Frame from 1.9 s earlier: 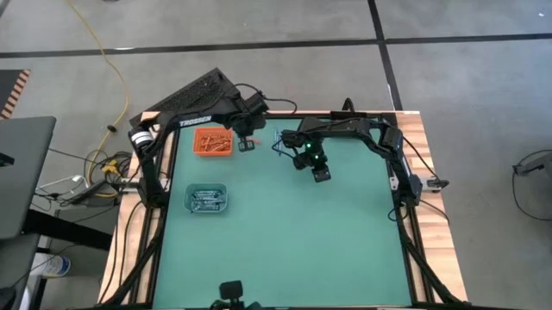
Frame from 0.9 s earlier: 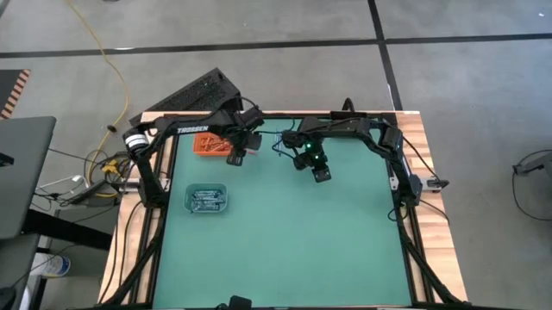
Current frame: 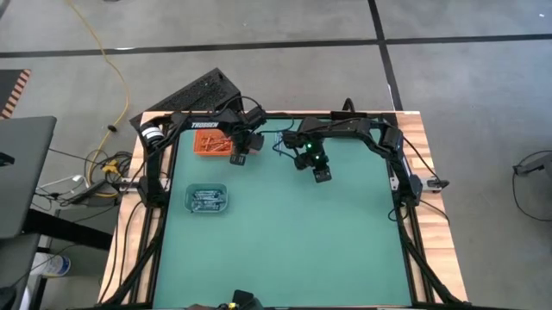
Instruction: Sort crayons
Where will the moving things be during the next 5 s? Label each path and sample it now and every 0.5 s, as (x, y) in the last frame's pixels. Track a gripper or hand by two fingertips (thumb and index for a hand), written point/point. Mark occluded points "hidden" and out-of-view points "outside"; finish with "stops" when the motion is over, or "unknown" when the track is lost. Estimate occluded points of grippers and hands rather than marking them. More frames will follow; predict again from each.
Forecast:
orange crayon: (247, 150) hidden hidden hidden hidden hidden hidden hidden (216, 142) hidden hidden
robot's left gripper: (245, 154)/(245, 154) (249, 146)/(249, 146) (239, 136)/(239, 136) (219, 134)/(219, 134) (207, 141)/(207, 141) (215, 138)/(215, 138) (211, 141)/(211, 144) (217, 138)/(219, 147) (238, 175)/(238, 186) (248, 190)/(248, 202) (253, 167)/(256, 178)
robot's right gripper: (325, 179)/(324, 175) (328, 180)/(327, 175) (327, 173)/(326, 168) (327, 171)/(325, 166) (327, 171)/(325, 166) (325, 171)/(324, 166) (322, 170)/(319, 165) (310, 166)/(306, 162) (307, 154)/(303, 150) (295, 150)/(290, 145) (298, 151)/(292, 145)

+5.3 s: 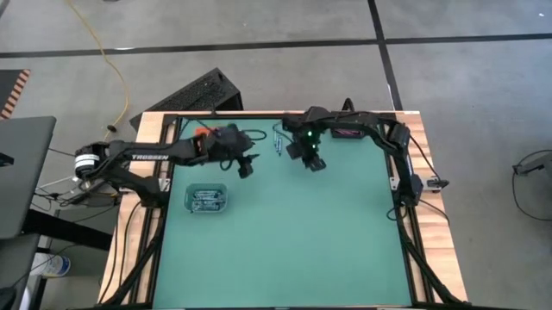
blue crayon: (279, 146) (279, 146) (279, 146) (279, 146) (279, 146) (279, 146) (279, 146) (279, 146) (279, 146) (279, 146) (293, 141)
hand on the left: outside outside outside (227, 308)/(237, 290) (230, 308)/(240, 290) (240, 304)/(252, 286) (249, 295)/(262, 279) (257, 285)/(270, 274) (259, 283)/(272, 271) (261, 284)/(269, 275) (258, 288)/(265, 278)
robot's left gripper: (255, 146)/(259, 155) (258, 140)/(259, 150) (264, 135)/(262, 143) (263, 127)/(260, 134) (260, 123)/(258, 129) (270, 130)/(266, 137) (271, 133)/(265, 139) (277, 130)/(270, 135) (277, 130)/(270, 135) (276, 135)/(271, 138) (267, 140)/(267, 140)
robot's right gripper: (307, 167)/(304, 162) (317, 203)/(314, 199) (323, 238)/(320, 233) (330, 265)/(327, 259) (330, 268)/(328, 260) (335, 265)/(335, 257) (336, 270)/(337, 262) stops

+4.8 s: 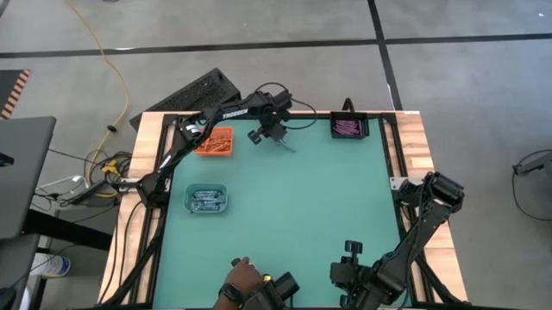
blue crayon: (276, 139) (276, 139) (276, 139) (278, 138) (268, 143) (252, 157) hidden hidden hidden (209, 201) hidden
blue crayon: (287, 146) (301, 132) (304, 127) (301, 133) (297, 136) (296, 138) (296, 138) (296, 138) (296, 138) (296, 138) hidden
robot's left gripper: (270, 139)/(268, 140) (266, 140)/(266, 140) (265, 141)/(264, 141) (268, 136)/(268, 136) (260, 136)/(260, 136) (250, 151)/(250, 151) (222, 178)/(222, 178) (201, 195)/(201, 195) (203, 197)/(203, 197) (203, 192)/(203, 198) (229, 192)/(229, 201)
robot's right gripper: (334, 273)/(335, 265) (335, 273)/(336, 265) (336, 272)/(336, 264) (336, 272)/(337, 264) (338, 270)/(338, 262) (339, 267)/(340, 259) (339, 264)/(339, 256) (332, 255)/(333, 248) (322, 232)/(323, 225) (311, 192)/(313, 185) (304, 166)/(306, 158)

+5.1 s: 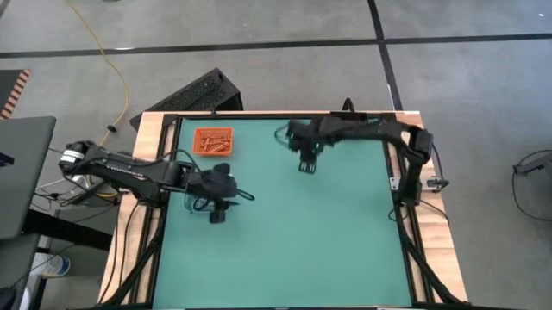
blue crayon: hidden (296, 138) (295, 138) (295, 138) (296, 138) (298, 136) hidden (283, 139) (274, 166) (265, 178) (265, 183)
robot's left gripper: (238, 194)/(237, 203) (257, 194)/(256, 204) (263, 200)/(262, 209) (266, 201)/(265, 210) (265, 202)/(264, 211) (265, 202)/(264, 211) (263, 192)/(263, 201) (256, 166)/(258, 177) (254, 160)/(255, 173) (265, 172)/(265, 185) (266, 183)/(266, 187)
robot's right gripper: (304, 161)/(306, 153) (296, 139)/(299, 133) (300, 144)/(302, 139) (303, 146)/(304, 144) (305, 144)/(305, 144) (308, 141)/(308, 141) (308, 144)/(308, 144) (295, 138)/(295, 138) (279, 168)/(279, 168) (272, 177)/(272, 177) (271, 182)/(271, 182)

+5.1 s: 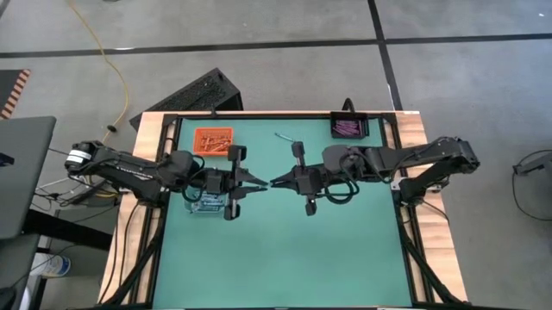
blue crayon: (285, 137) (285, 137) (285, 137) (285, 137) (285, 137) (285, 137) (285, 137) (285, 137) (282, 140) (279, 143) (261, 162)
robot's left gripper: (266, 186)/(266, 187) (265, 190)/(265, 191) (229, 189)/(229, 189) (213, 197)/(213, 198) (212, 197)/(212, 200) (215, 203)/(215, 210) (217, 206)/(217, 214) (219, 207)/(219, 215) (222, 203)/(222, 211) (232, 183)/(234, 191) (237, 168)/(240, 177)
robot's right gripper: (272, 183)/(272, 183) (279, 178)/(278, 168) (299, 164)/(300, 152) (297, 150)/(299, 140) (296, 143)/(299, 134) (286, 141)/(288, 133) (288, 142)/(290, 135) (294, 143)/(295, 142) (295, 143)/(295, 143) (288, 145)/(288, 145) (271, 160)/(271, 160)

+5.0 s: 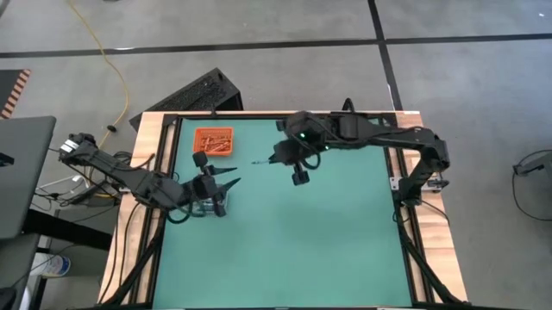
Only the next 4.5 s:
blue crayon: (261, 162) (253, 184) (250, 185) (250, 187) (248, 187) (244, 186) hidden hidden hidden hidden
robot's left gripper: (237, 168)/(240, 177) (241, 176)/(243, 184) (249, 183)/(252, 191) (250, 177)/(253, 185) (256, 185)/(256, 186) (255, 186)/(255, 186) (224, 190)/(224, 190) (210, 195)/(210, 196) (210, 196)/(210, 199) (221, 195)/(221, 201)
robot's right gripper: (271, 160)/(271, 160) (260, 180)/(260, 180) (254, 183)/(254, 183) (253, 185)/(253, 185) (255, 188)/(255, 188) (265, 178)/(263, 169) (306, 176)/(304, 165) (320, 183)/(319, 173) (332, 195)/(331, 184) (333, 204)/(331, 193)

